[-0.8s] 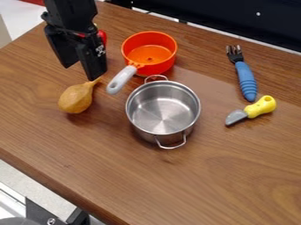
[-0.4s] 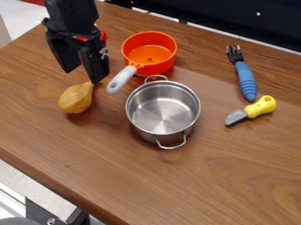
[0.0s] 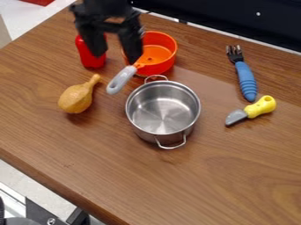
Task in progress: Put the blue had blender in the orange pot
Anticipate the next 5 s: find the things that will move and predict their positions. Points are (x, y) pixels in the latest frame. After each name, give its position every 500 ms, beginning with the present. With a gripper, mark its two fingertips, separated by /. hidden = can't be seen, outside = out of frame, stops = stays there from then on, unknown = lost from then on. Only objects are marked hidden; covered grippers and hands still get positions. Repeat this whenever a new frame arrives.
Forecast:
blue-handled fork: (244, 74) (244, 74) (244, 74) (244, 74) (244, 74) (242, 74) (240, 75) (235, 62) (220, 37) (207, 32) (191, 32)
black robot gripper: (99, 56)/(133, 63) (157, 60)/(196, 59) (197, 62)/(239, 56) (224, 70)/(264, 65) (227, 75)/(266, 71) (229, 79)/(257, 76) (230, 83)/(249, 80) (224, 70)/(244, 68) (210, 47)/(229, 44) (203, 43)/(214, 36) (188, 42)/(196, 34)

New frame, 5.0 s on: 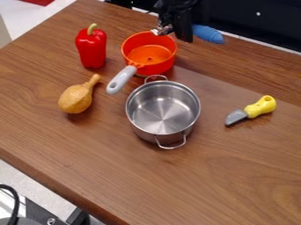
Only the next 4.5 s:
blue-handled fork: (191, 32) (177, 38) (168, 45) (167, 54) (167, 60) stops
black robot gripper: (188, 42)/(196, 34) (174, 47)/(185, 39) (166, 54)/(178, 45) (164, 62)/(179, 53) (162, 62)/(185, 50) (161, 60)/(190, 46) (158, 55)/(192, 41) (165, 56)/(208, 53) (152, 75)/(195, 82) (113, 79)/(153, 88)

